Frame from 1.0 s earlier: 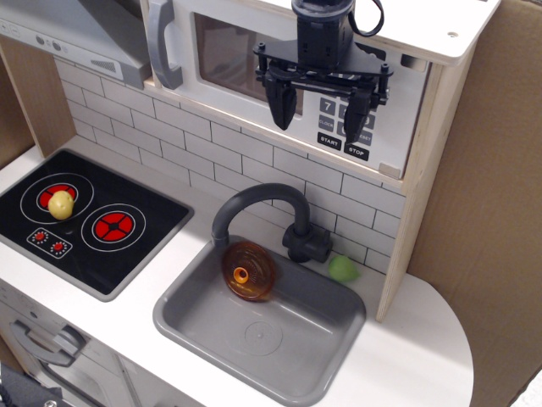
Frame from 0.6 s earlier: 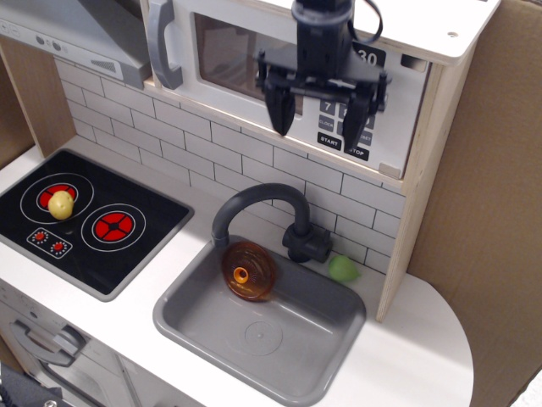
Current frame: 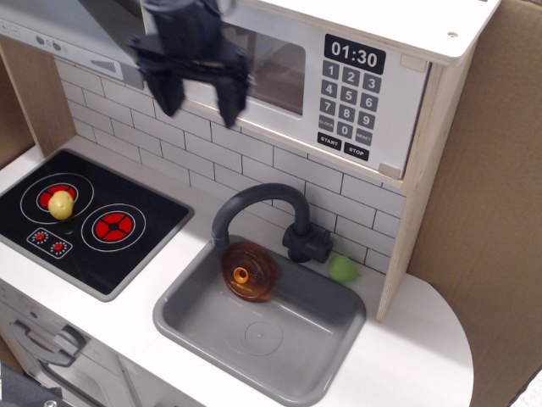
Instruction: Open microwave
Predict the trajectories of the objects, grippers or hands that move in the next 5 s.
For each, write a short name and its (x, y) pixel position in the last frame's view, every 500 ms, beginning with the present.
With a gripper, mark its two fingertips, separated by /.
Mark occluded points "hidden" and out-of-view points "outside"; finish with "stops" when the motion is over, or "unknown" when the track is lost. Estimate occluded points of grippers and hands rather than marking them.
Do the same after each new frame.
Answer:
white microwave door with gray handle: (283, 80) (283, 80) (283, 80) (283, 80) (283, 80) (270, 91) (257, 102) (257, 102) (257, 102) (249, 117) (240, 165)
black robot gripper: (169, 116)/(229, 127) (126, 71)/(182, 80) (124, 53)/(178, 62) (136, 47)/(166, 53) (145, 47)/(162, 53) (125, 52)/(160, 57) (105, 56)/(158, 62) (144, 15)/(203, 15) (116, 16)/(175, 18) (139, 83)/(196, 98) (182, 135)/(240, 157)

